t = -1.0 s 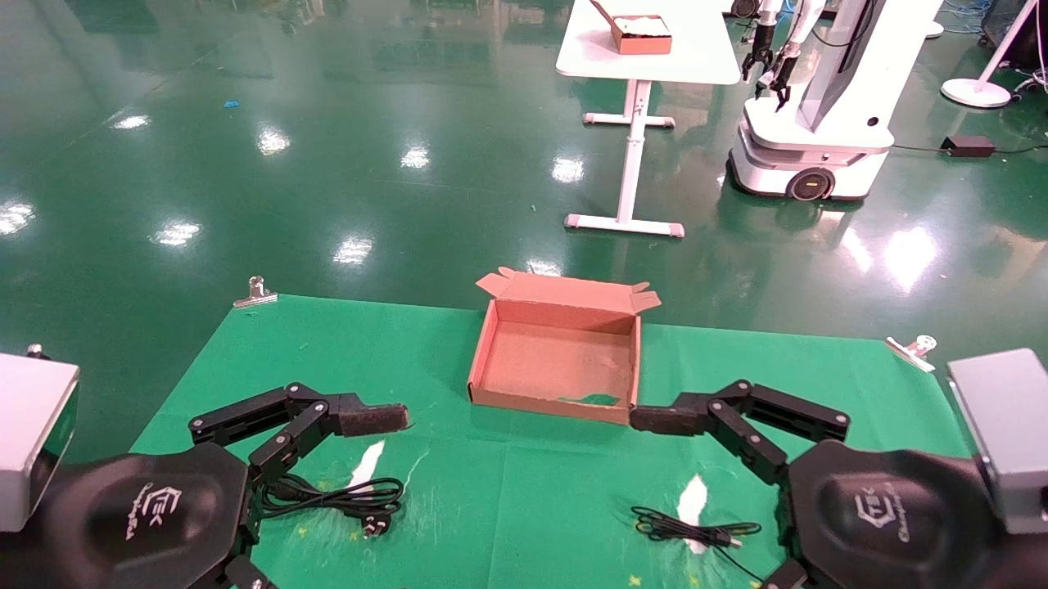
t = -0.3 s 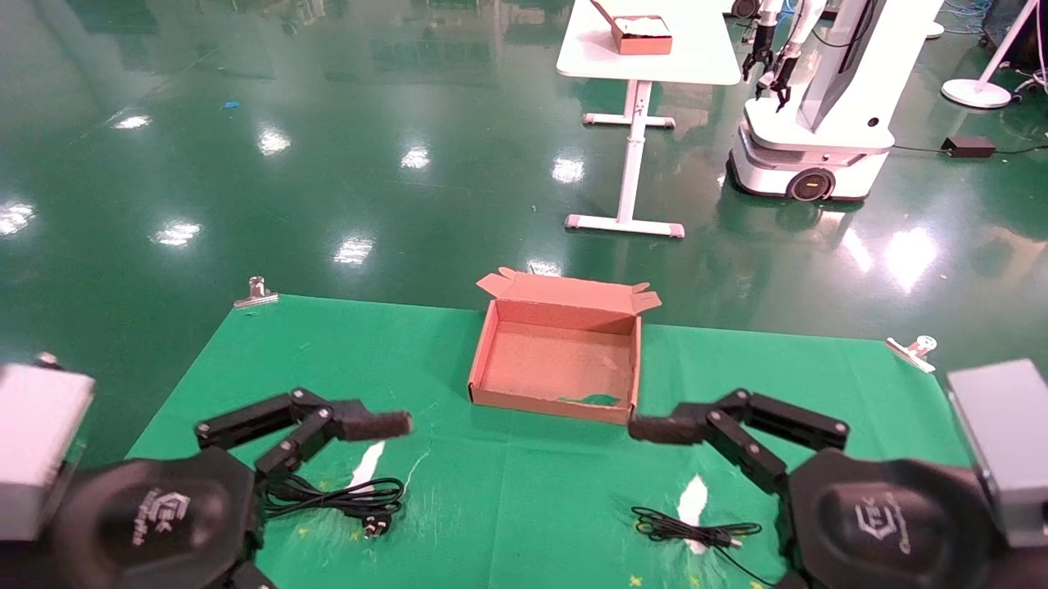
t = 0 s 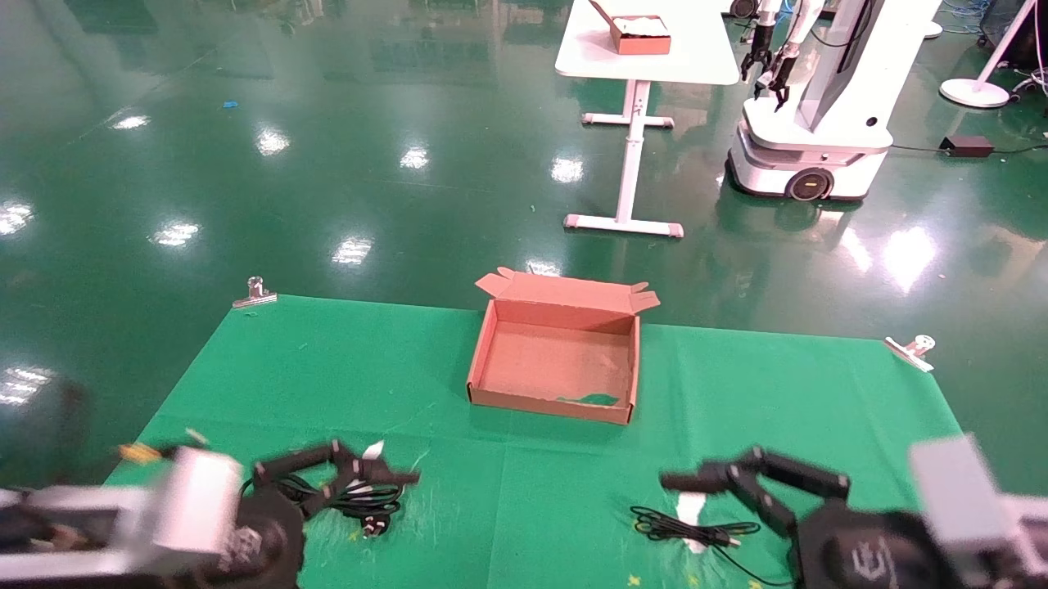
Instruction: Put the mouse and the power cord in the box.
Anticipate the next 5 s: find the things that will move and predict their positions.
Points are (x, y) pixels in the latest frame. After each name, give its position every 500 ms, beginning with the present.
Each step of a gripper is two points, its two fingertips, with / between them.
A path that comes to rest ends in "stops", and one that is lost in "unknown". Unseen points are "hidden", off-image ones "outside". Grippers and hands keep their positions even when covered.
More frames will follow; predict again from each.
bundled black power cord: (331, 501) (331, 501) (331, 501) (331, 501) (331, 501) (331, 502) (331, 502) (333, 497) (367, 409) (477, 172) (481, 158)
black wired mouse: hidden hidden hidden (822, 556) (822, 556) (821, 555) (821, 553) (819, 545) (778, 485) (615, 331) (617, 321)
robot's left gripper: outside/(407, 489) (359, 571)/(370, 494) (331, 548)/(341, 480) (323, 537)/(330, 471) (317, 536)/(325, 471) (318, 534)/(325, 473) (323, 524)/(328, 483) (330, 509)/(331, 494) (382, 394)/(379, 386) (478, 188)/(472, 181) (483, 175)/(477, 168)
robot's right gripper: (682, 575)/(690, 464) (738, 564)/(744, 488) (728, 561)/(724, 490) (716, 547)/(712, 478) (715, 545)/(711, 478) (714, 543)/(710, 481) (709, 532)/(706, 492) (704, 511)/(704, 497) (724, 395)/(725, 387) (652, 245)/(654, 238) (596, 260)/(599, 254)

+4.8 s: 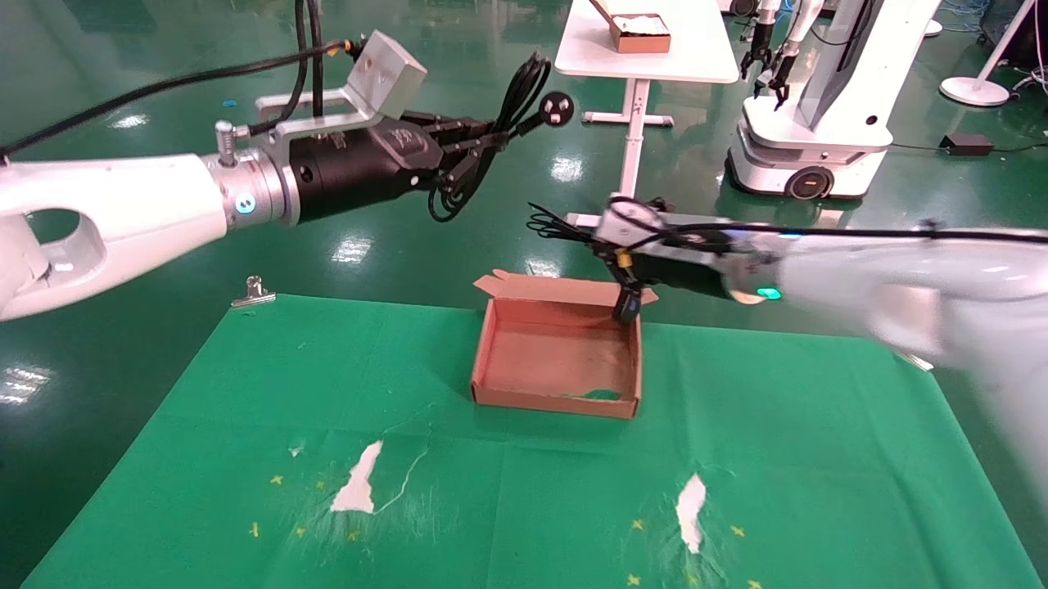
bundled black power cord: (491, 134) (467, 193) (480, 250) (501, 293) (532, 314) (564, 336) (577, 367) (570, 387) stops
black wired mouse: (627, 298) (603, 355) (602, 367) stops
robot's left gripper: (489, 161)/(483, 154) (467, 203)/(462, 195) (464, 250)/(461, 241) (539, 335)/(537, 327) (592, 362)/(592, 353) (582, 340)/(582, 331) (580, 354)/(579, 339) (582, 417)/(571, 378) (563, 455)/(540, 390) (503, 488)/(481, 397) (403, 576)/(400, 435)
robot's right gripper: (606, 244)/(608, 238) (588, 297)/(591, 292) (591, 299)/(594, 293) (676, 213)/(686, 191) (791, 184)/(815, 111) (831, 193)/(863, 86) (817, 207)/(850, 97) (755, 276)/(784, 169) (702, 357)/(727, 249) (663, 453)/(681, 335) (640, 556)/(649, 417)

